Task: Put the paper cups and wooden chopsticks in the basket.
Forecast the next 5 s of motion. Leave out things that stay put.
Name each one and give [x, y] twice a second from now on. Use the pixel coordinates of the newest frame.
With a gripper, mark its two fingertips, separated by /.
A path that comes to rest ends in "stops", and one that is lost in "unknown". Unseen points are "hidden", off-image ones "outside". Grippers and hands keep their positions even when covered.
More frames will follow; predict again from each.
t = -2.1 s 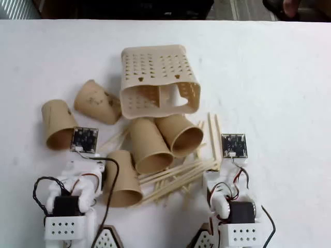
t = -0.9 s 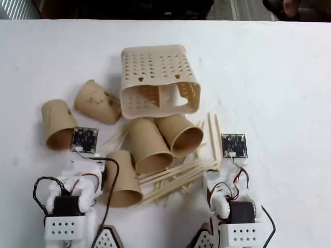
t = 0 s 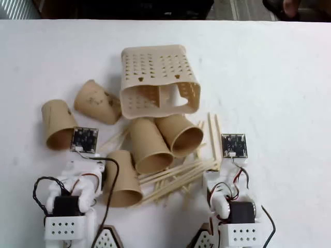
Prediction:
beige plastic basket: [160, 82] [160, 82] [160, 82] [160, 82] [160, 82] [160, 82] [152, 83] [155, 94] [157, 88] [164, 82] [175, 74]
brown paper cup: [149, 146] [149, 146] [149, 146] [149, 146] [149, 147] [149, 147] [149, 149] [149, 150] [150, 152] stops
wooden chopstick: [175, 186] [175, 186] [175, 187] [177, 186] [179, 185] [179, 185] [179, 185] [179, 185] [190, 199] [196, 209] [200, 215]
right gripper: [222, 165]/[229, 165] [220, 165]/[226, 165] [213, 159]/[220, 156] [222, 126]/[229, 125] [206, 99]/[225, 96] [185, 95]/[205, 90] [185, 96]/[193, 93] [191, 94]/[199, 91] [195, 82]/[203, 80] [202, 69]/[209, 68] [210, 56]/[218, 55]

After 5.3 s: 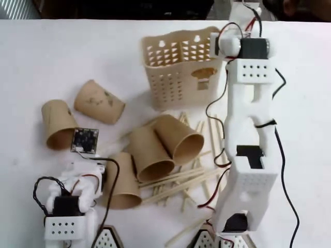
beige plastic basket: [182, 70] [217, 66] [230, 63] [241, 63] [244, 64] stops
wooden chopstick: [215, 157] [215, 157] [215, 157] [215, 157] [215, 157] [215, 157] [215, 157] [216, 157] [219, 159] [223, 161] [223, 162]
right gripper: [216, 48]/[223, 48] [250, 45]/[258, 47] [266, 50]/[273, 52] [276, 52]/[284, 55] [269, 46]/[288, 51] [240, 78]/[258, 79] [211, 109]/[228, 108] [200, 126]/[219, 123] [203, 132]/[219, 129] [210, 134]/[219, 131] [211, 137]/[219, 135]

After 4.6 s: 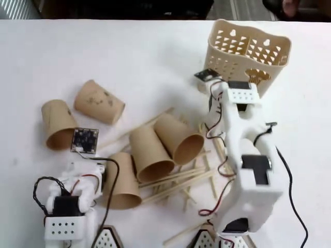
brown paper cup: [178, 139] [178, 139] [179, 138] [179, 137] [179, 136] [179, 136] [178, 137] [182, 137] [214, 108] [246, 71] [271, 43]
brown paper cup: [151, 153] [151, 153] [151, 153] [151, 153] [151, 152] [151, 152] [151, 153] [149, 155] [133, 163] stops
brown paper cup: [123, 181] [123, 181] [123, 181] [124, 181] [124, 181] [124, 181] [123, 181] [119, 182] [100, 185] stops
left gripper: [84, 162]/[90, 162] [84, 162]/[90, 162] [84, 162]/[90, 162] [84, 162]/[90, 162] [84, 162]/[90, 162] [84, 162]/[90, 162] [84, 161]/[90, 162] [82, 159]/[88, 160] [74, 131]/[80, 132] [72, 123]/[78, 124] [71, 120]/[77, 122]
right gripper: [212, 134]/[219, 132] [211, 138]/[219, 136] [208, 144]/[218, 141] [206, 150]/[216, 145] [206, 145]/[216, 140] [203, 139]/[218, 131] [189, 145]/[202, 135] [192, 138]/[199, 133] [230, 108]/[237, 105] [263, 72]/[270, 70] [288, 44]/[295, 44]

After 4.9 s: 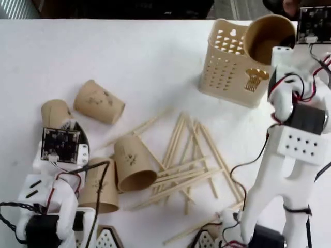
beige plastic basket: [244, 64] [244, 64] [244, 64] [244, 64] [244, 64] [244, 64] [244, 64] [229, 64] [203, 66] [196, 66] [189, 66]
brown paper cup: [269, 41] [276, 50] [274, 35] [276, 51] [264, 55] [264, 55] [264, 55] [254, 53] [226, 52] [217, 51] [208, 51]
left gripper: [71, 120]/[77, 122] [71, 120]/[77, 122] [71, 120]/[77, 122] [71, 120]/[77, 122] [71, 120]/[77, 122] [71, 120]/[77, 122] [73, 122]/[79, 124] [73, 122]/[79, 124] [73, 122]/[79, 124] [73, 124]/[86, 127] [72, 126]/[94, 130]
right gripper: [288, 42]/[295, 42] [290, 49]/[297, 50] [291, 35]/[299, 36] [292, 55]/[299, 57] [284, 53]/[297, 57] [227, 52]/[241, 51] [205, 44]/[213, 42] [194, 44]/[201, 42] [168, 49]/[175, 45] [161, 50]/[171, 44] [154, 51]/[168, 42]

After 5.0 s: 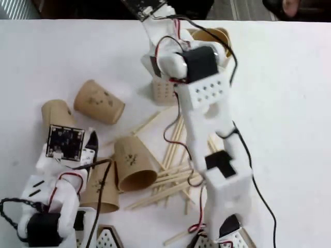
brown paper cup: [133, 164] [133, 164] [133, 164] [131, 165] [143, 164] [153, 156] [161, 153] [163, 154] [176, 117] [189, 79] [196, 67]
brown paper cup: [61, 125] [61, 125] [61, 125] [61, 125] [61, 125] [61, 125] [61, 124] [63, 121] [60, 116] [57, 111] [53, 105]
brown paper cup: [99, 102] [99, 102] [99, 102] [99, 102] [99, 102] [99, 102] [99, 102] [99, 102] [112, 90] [125, 78] [123, 79]
left gripper: [72, 126]/[94, 130] [59, 138]/[83, 143] [52, 146]/[78, 150] [51, 150]/[76, 154] [59, 151]/[83, 157] [56, 133]/[77, 152] [50, 123]/[70, 141] [51, 118]/[57, 121] [48, 117]/[54, 120] [44, 116]/[51, 119] [39, 111]/[45, 113]
right gripper: [154, 51]/[168, 42] [152, 127]/[166, 115] [144, 171]/[155, 156] [141, 179]/[146, 171] [153, 166]/[159, 160] [166, 154]/[171, 149] [174, 152]/[180, 148] [176, 150]/[182, 146] [192, 114]/[199, 111] [208, 78]/[216, 75] [213, 65]/[225, 63]

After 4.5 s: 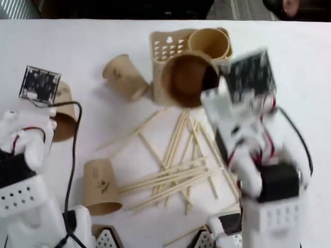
brown paper cup: [189, 79] [196, 67] [203, 55] [208, 46] stops
brown paper cup: [57, 111] [53, 105] [49, 98] [57, 88] [109, 62] [162, 43] [199, 36] [212, 38] [216, 39] [214, 39] [221, 41]
left gripper: [44, 116]/[51, 119] [39, 111]/[45, 113] [33, 106]/[40, 107] [38, 96]/[44, 98] [82, 71]/[88, 77] [137, 47]/[143, 54] [179, 35]/[185, 41] [194, 38]/[200, 41] [199, 36]/[206, 38] [198, 32]/[205, 34] [205, 39]/[211, 42]
right gripper: [208, 78]/[216, 75] [213, 65]/[225, 63] [219, 51]/[234, 50] [228, 46]/[246, 46] [250, 77]/[269, 80] [253, 100]/[271, 103] [249, 111]/[267, 114] stops

